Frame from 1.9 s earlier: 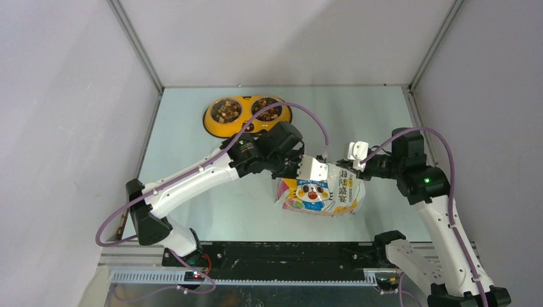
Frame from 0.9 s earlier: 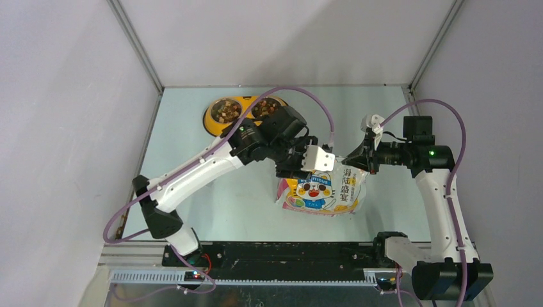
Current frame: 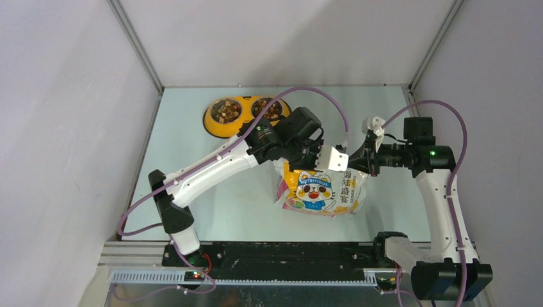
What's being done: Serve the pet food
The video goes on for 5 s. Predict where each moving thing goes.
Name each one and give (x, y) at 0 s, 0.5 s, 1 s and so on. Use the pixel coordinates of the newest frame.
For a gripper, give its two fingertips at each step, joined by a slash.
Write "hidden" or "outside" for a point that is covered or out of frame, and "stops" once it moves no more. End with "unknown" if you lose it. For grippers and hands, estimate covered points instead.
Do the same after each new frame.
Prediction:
robot's left gripper: (314, 166)/(314, 166) (328, 159)/(327, 172) (331, 168)/(331, 172) (331, 170)/(331, 170) (319, 169)/(319, 174) (318, 170)/(318, 172) (309, 168)/(309, 168) (301, 168)/(301, 168) (288, 162)/(288, 162) (278, 158)/(278, 158) (276, 155)/(276, 157)

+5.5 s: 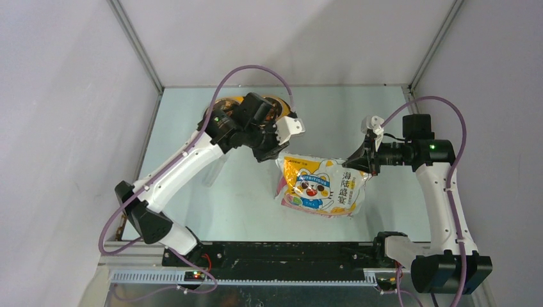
robot's left gripper: (275, 152)/(277, 157) (279, 153)/(279, 153) (293, 147)/(297, 159) (301, 160)/(301, 160) (301, 158)/(301, 158) (307, 147)/(309, 157) (307, 156)/(307, 167) (310, 157)/(310, 163) stops
robot's right gripper: (342, 164)/(342, 164) (343, 163)/(343, 163) (344, 164)/(344, 164) (345, 165)/(345, 165) (345, 163)/(345, 163) (331, 167)/(332, 156) (325, 159)/(326, 153) (329, 158)/(329, 158) (331, 160)/(331, 160) (319, 161)/(320, 151) (315, 156)/(315, 154)

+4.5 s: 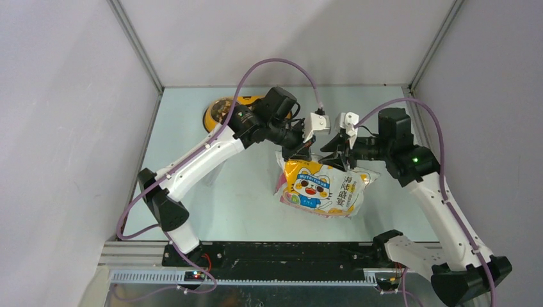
robot's left gripper: (311, 159)/(311, 159) (311, 160)/(311, 160) (311, 160)/(311, 160) (312, 159)/(312, 159) (312, 159)/(312, 159) (314, 159)/(314, 159) (314, 158)/(314, 158) (313, 159)/(313, 159) (321, 155)/(320, 180) (332, 157)/(330, 177) (333, 165)/(333, 172)
robot's right gripper: (318, 161)/(319, 151) (315, 156)/(315, 155) (321, 160)/(322, 157) (326, 159)/(327, 153) (329, 160)/(330, 157) (336, 161)/(336, 161) (348, 163)/(348, 163) (353, 162)/(356, 155) (361, 173)/(371, 155) (363, 174)/(369, 161) (356, 183)/(361, 166)

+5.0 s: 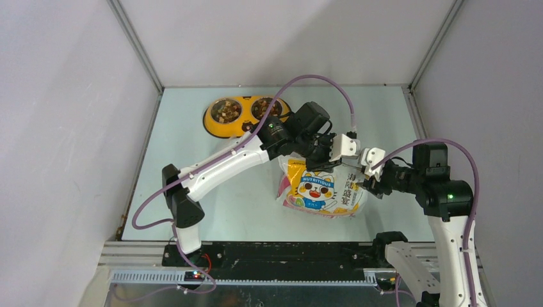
robot's right gripper: (356, 182)/(360, 167) (357, 174)/(359, 170) (356, 170)/(356, 170) (350, 173)/(353, 164) (346, 169)/(346, 169) (347, 170)/(349, 163) (347, 167)/(348, 164) (345, 169)/(348, 161) (339, 169)/(341, 161) (338, 167)/(339, 164) (333, 165)/(333, 165)

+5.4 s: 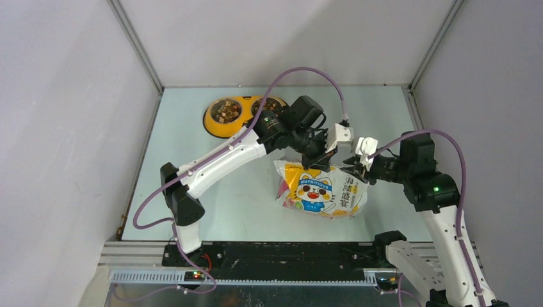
robot's left gripper: (330, 171)/(330, 171) (333, 169)/(333, 169) (334, 170)/(334, 170) (333, 169)/(333, 169) (332, 168)/(332, 168) (332, 168)/(332, 168) (331, 167)/(331, 167) (329, 168)/(329, 168) (333, 161)/(333, 173) (339, 160)/(339, 175) (340, 161)/(340, 170)
robot's right gripper: (341, 167)/(342, 163) (348, 172)/(351, 164) (353, 173)/(354, 171) (360, 173)/(360, 173) (367, 174)/(371, 168) (374, 173)/(376, 168) (377, 172)/(377, 172) (359, 170)/(366, 155) (344, 165)/(344, 165) stops

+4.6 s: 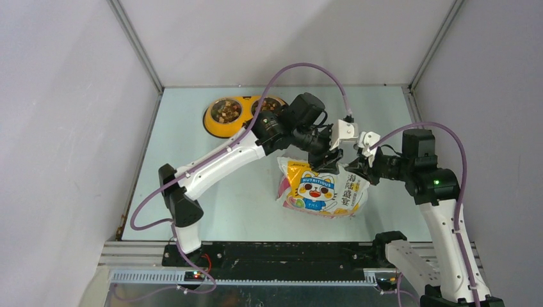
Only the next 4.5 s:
robot's left gripper: (339, 160)/(339, 173) (340, 161)/(340, 170) (340, 167)/(340, 167) (331, 171)/(331, 171) (324, 165)/(324, 165) (316, 161)/(316, 165) (308, 156)/(308, 162) (300, 154)/(300, 158) (292, 152)/(292, 152) (286, 150)/(286, 150)

